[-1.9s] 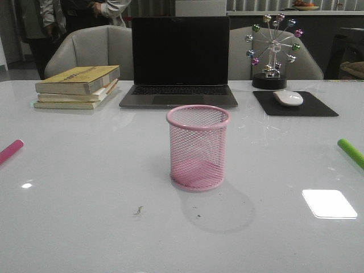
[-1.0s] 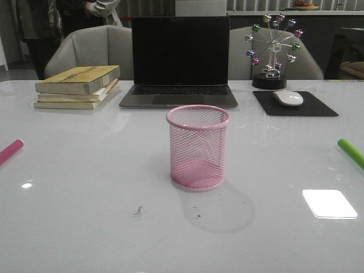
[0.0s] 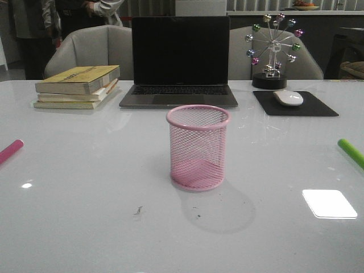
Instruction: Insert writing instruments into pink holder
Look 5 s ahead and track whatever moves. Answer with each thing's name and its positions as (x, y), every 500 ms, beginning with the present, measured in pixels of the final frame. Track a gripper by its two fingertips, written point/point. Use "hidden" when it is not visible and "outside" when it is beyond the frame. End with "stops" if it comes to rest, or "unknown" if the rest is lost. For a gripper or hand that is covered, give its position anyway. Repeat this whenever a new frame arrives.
green marker pen: (353, 154) (353, 154) (353, 154) (353, 154) (353, 154) (353, 154) (355, 155) (356, 156) (299, 91) (227, 57) (194, 101)
robot's right gripper: outside outside outside outside (349, 139)/outside (336, 150)/outside (344, 152)/outside (346, 153)/(363, 152) (309, 64)/(327, 63) (198, 3)/(217, 5) (181, 85)/(199, 83)

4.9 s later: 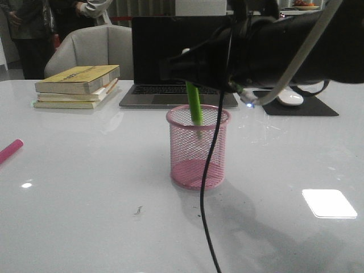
green marker pen: (194, 96) (194, 124) (195, 135) stops
pink marker pen: (9, 152) (9, 152) (9, 152) (9, 152) (9, 152) (9, 152) (9, 152) (7, 153) (4, 140) (82, 108) (159, 76)
robot's left gripper: outside outside outside outside outside outside/(12, 137) outside/(31, 154) (8, 157)/(28, 156) (10, 142)/(22, 142) (58, 10)/(71, 9) outside
robot's right gripper: (182, 75)/(199, 74) (186, 65)/(214, 62) (320, 74)/(350, 67) outside outside stops

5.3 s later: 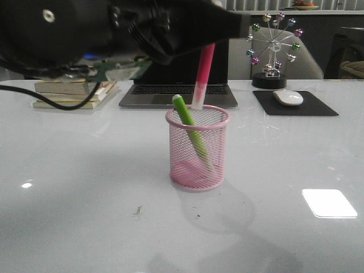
pink marker pen: (206, 57) (206, 107) (205, 138) stops
robot's left gripper: (216, 28)/(230, 27) (212, 56)/(242, 57) (158, 6)/(189, 10) outside/(19, 7) outside outside outside outside outside stops

